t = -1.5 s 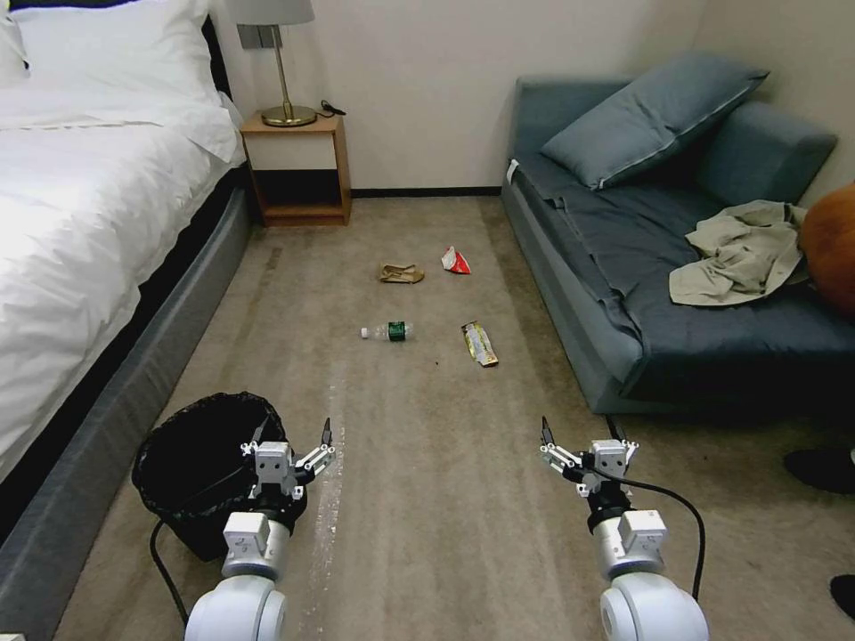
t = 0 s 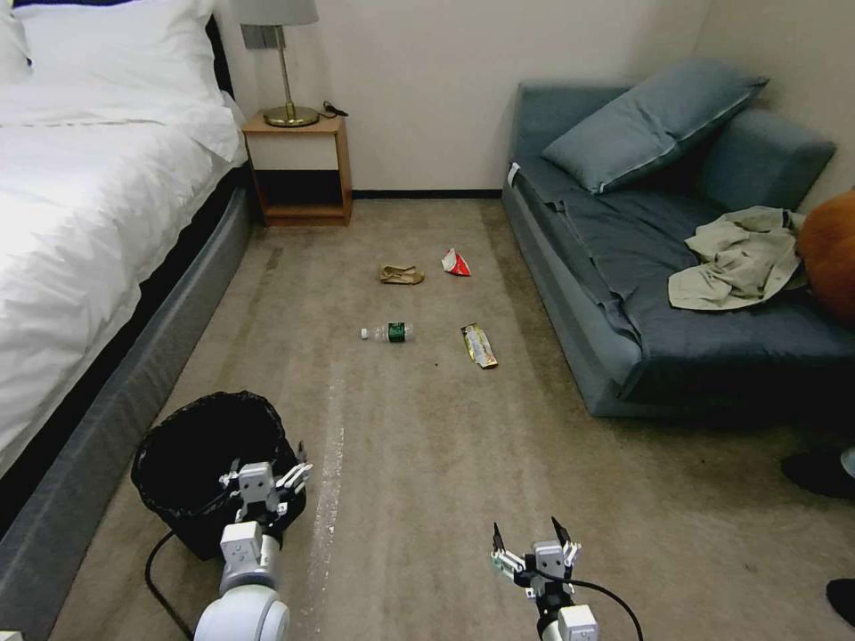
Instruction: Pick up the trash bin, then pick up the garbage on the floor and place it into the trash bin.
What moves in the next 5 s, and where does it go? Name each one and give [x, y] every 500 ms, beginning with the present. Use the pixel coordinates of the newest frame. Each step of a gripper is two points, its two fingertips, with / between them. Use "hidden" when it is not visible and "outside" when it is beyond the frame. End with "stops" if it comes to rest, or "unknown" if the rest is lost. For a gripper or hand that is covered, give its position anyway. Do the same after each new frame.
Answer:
robot's left gripper: [241, 460]/[299, 451] [228, 465]/[287, 453] [225, 454]/[283, 443] [220, 443]/[279, 434] [204, 441]/[268, 432] [146, 439]/[212, 428] [112, 446]/[179, 432] [113, 449]/[178, 436] [122, 456]/[177, 446] [134, 465]/[173, 458] [153, 456]/[164, 454]
robot's right gripper: [547, 525]/[491, 531] [548, 527]/[493, 531] [551, 504]/[495, 507] [551, 496]/[495, 498] [556, 489]/[500, 489] [557, 483]/[501, 481] [556, 472]/[501, 469] [555, 465]/[501, 463] [554, 465]/[500, 463] stops

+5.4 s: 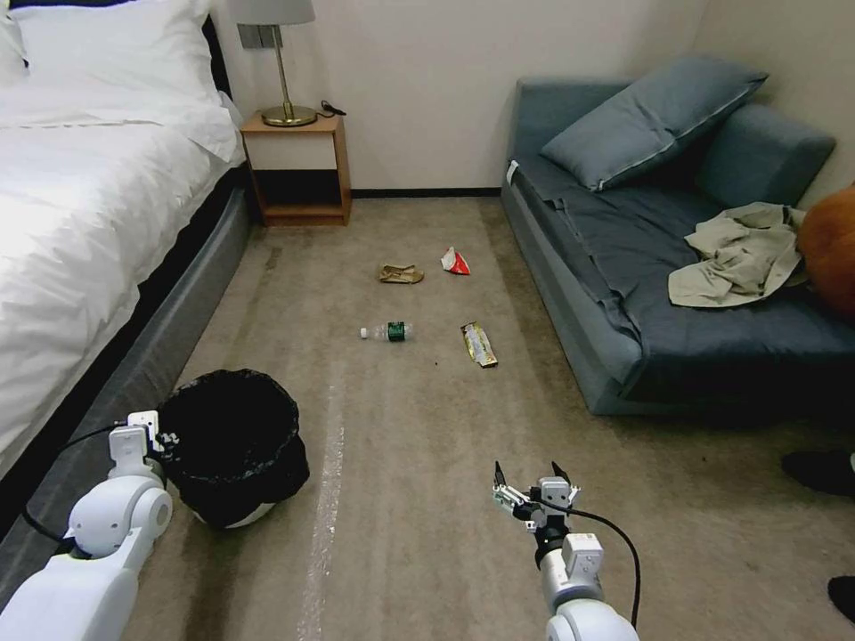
trash bin with black liner: [231, 447] [231, 419] [231, 390] stops
yellow and silver wrapper: [480, 345] [480, 345] [480, 345] [480, 345] [480, 345] [480, 345] [480, 345] [480, 345] [481, 350] [482, 359] [483, 370]
clear plastic bottle with green label: [389, 331] [389, 331] [389, 331] [389, 331] [389, 331] [389, 331] [389, 331] [389, 331] [389, 337] [388, 346] [386, 356]
robot's left gripper: [158, 431]/[164, 431] [167, 388]/[170, 388] [165, 361]/[168, 361] [164, 355]/[168, 355] [164, 359]/[168, 359] stops
robot's right gripper: [550, 467]/[495, 466] [552, 456]/[497, 454] [555, 447]/[501, 445] [557, 438]/[504, 438] [565, 430]/[513, 431] [562, 428]/[511, 430] [561, 428]/[511, 430] [563, 427]/[512, 429] [564, 424]/[513, 427] [562, 422]/[512, 425] [558, 420]/[509, 423]

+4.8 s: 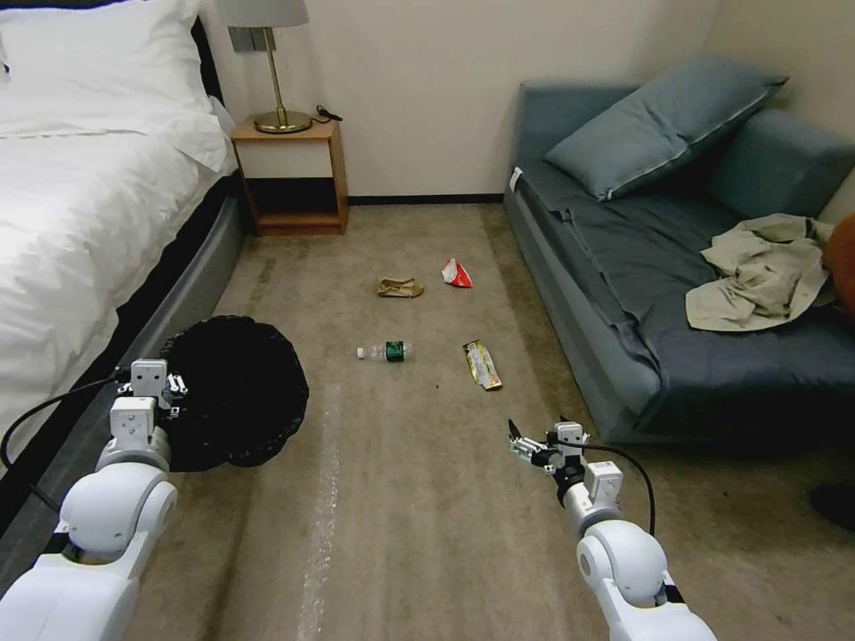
trash bin with black liner: [230, 393] [229, 393] [228, 393] [228, 394] [228, 395] [228, 396] [227, 397] [227, 399] [224, 401] [210, 410] [208, 419]
yellow and silver wrapper: [482, 365] [485, 378] [488, 391] [489, 410] [494, 431] [497, 455] [500, 480] [505, 509] [509, 530] stops
clear plastic bottle with green label: [386, 351] [386, 364] [386, 377] [383, 394] [382, 414] [380, 436] [377, 459] [374, 486] [373, 506] stops
robot's left gripper: [164, 363]/[168, 363] [163, 362]/[167, 362] [162, 362]/[166, 362] [163, 364]/[166, 364] [163, 366]/[167, 366] [163, 366]/[167, 366] [162, 368]/[165, 368] [162, 369]/[165, 369] [161, 371]/[165, 371] [144, 382]/[148, 381] [136, 398]/[140, 397]
robot's right gripper: [561, 420]/[511, 423] [555, 418]/[506, 421] [550, 417]/[501, 421] [550, 417]/[501, 421] [551, 418]/[502, 422] [550, 419]/[501, 423] [546, 420]/[498, 425] [544, 423]/[495, 429] [532, 429]/[485, 437] [505, 435]/[463, 449] [533, 465]/[494, 481]

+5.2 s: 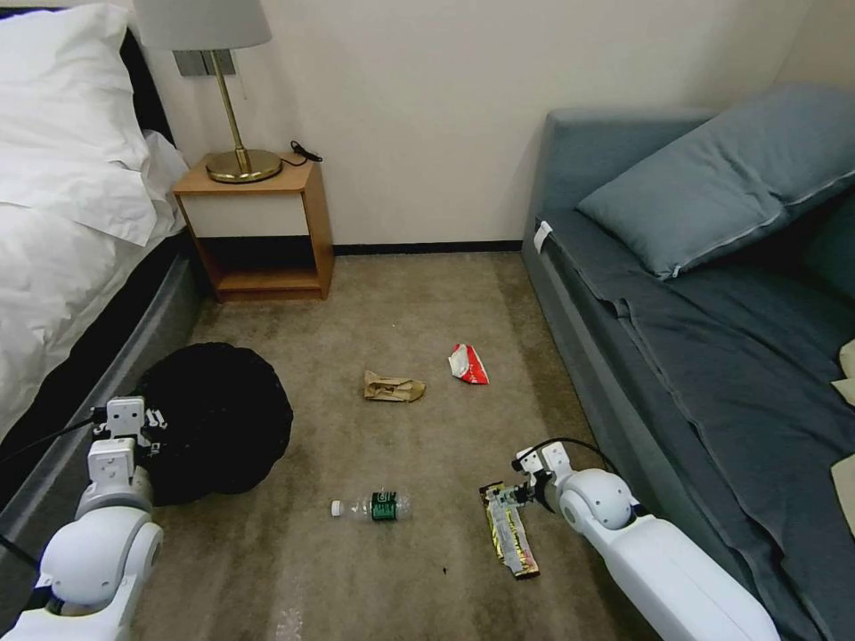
trash bin with black liner: [211, 422] [211, 427] [212, 427] [215, 427] [217, 427] [222, 428] [233, 427] [245, 430] [250, 431] stops
yellow and silver wrapper: [509, 530] [509, 530] [509, 530] [510, 527] [511, 523] [521, 497] [508, 432] [421, 378] [349, 371] [306, 403] [266, 413]
robot's left gripper: [141, 398]/[145, 398] [143, 402]/[146, 402] [144, 402]/[147, 402] [152, 401]/[155, 401] [151, 401]/[154, 401] [152, 401]/[155, 401] [170, 398]/[173, 398] [186, 401]/[189, 401] [191, 403]/[194, 403] stops
robot's right gripper: [533, 477]/[494, 494] [521, 488]/[484, 506] [524, 491]/[488, 508] [529, 495]/[493, 511] [517, 497]/[498, 505] [514, 487]/[514, 487] [497, 405]/[497, 405] [403, 349]/[403, 349] [334, 354]/[334, 354] [289, 384]/[289, 384] [252, 394]/[251, 394]

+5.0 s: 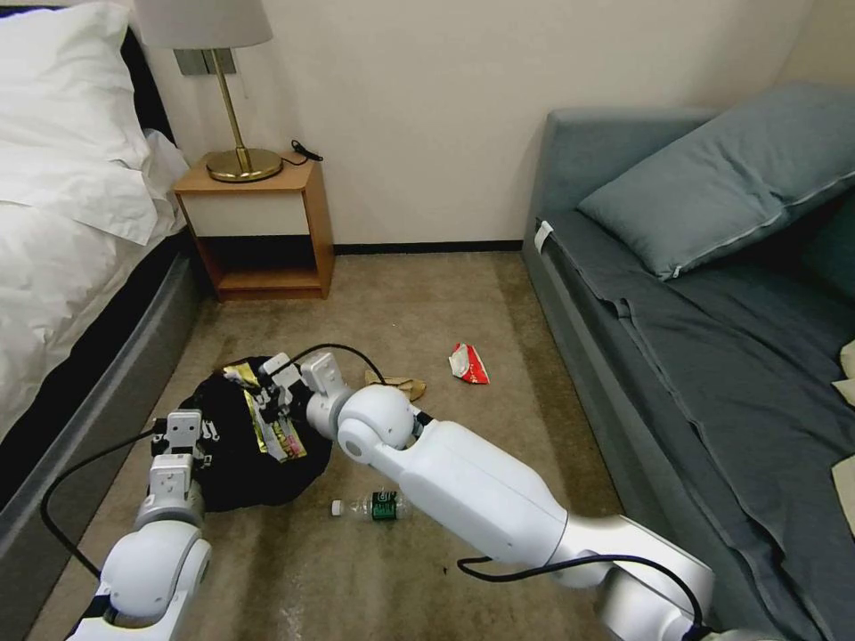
trash bin with black liner: [252, 434] [250, 434] [238, 430] [222, 427] [207, 423] [200, 425] [201, 428] [204, 429] [203, 428] [203, 425] [212, 425]
yellow and silver wrapper: [266, 413] [265, 431] [238, 446] [222, 442] [207, 438] [200, 439] [202, 442] [205, 443] [205, 442] [204, 439] [213, 439]
clear plastic bottle with green label: [373, 506] [373, 506] [373, 506] [373, 506] [373, 506] [373, 506] [373, 506] [375, 504] [378, 488] [383, 457] [367, 394]
robot's left gripper: [196, 407]/[199, 407] [192, 409]/[195, 409] [171, 404]/[174, 404] [139, 399]/[143, 399] [134, 398]/[137, 398] [129, 402]/[132, 401] [133, 405]/[136, 404] [135, 406]/[138, 406] [135, 405]/[139, 405] [133, 401]/[137, 401] [145, 400]/[148, 400]
robot's right gripper: [252, 394]/[251, 394] [266, 396]/[240, 415] [304, 376]/[260, 409] [357, 405]/[326, 444] [381, 446]/[357, 490] [391, 460]/[368, 502] [397, 478]/[376, 521] [394, 489]/[379, 517] [391, 496]/[388, 502] [393, 459]/[391, 462] [383, 399]/[381, 402]

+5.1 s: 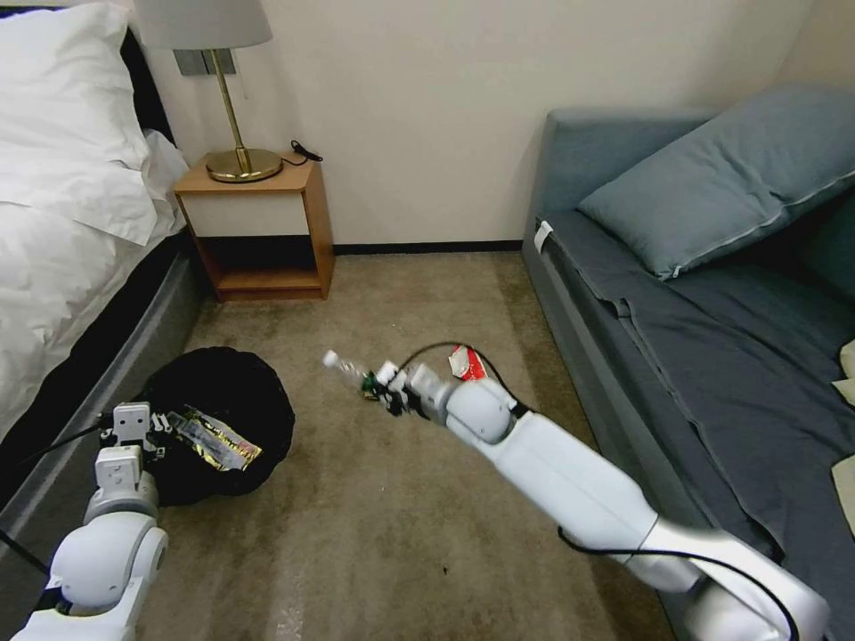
yellow and silver wrapper: [215, 439] [220, 441] [226, 444] [232, 446] [243, 447] [246, 446] [245, 443] [246, 444] [248, 447] stops
clear plastic bottle with green label: [363, 381] [265, 339] [244, 376] [228, 409] [230, 426] [230, 431] [229, 428] [230, 429] [232, 433] stops
robot's right gripper: [374, 381]/[372, 384] [281, 354]/[278, 357] [249, 405]/[247, 408] [260, 407]/[238, 430] [293, 363]/[249, 399] [390, 334]/[347, 352] [462, 368]/[419, 379] [491, 391]/[449, 398] [496, 396]/[454, 403] [503, 391]/[461, 398] [505, 389]/[464, 396]

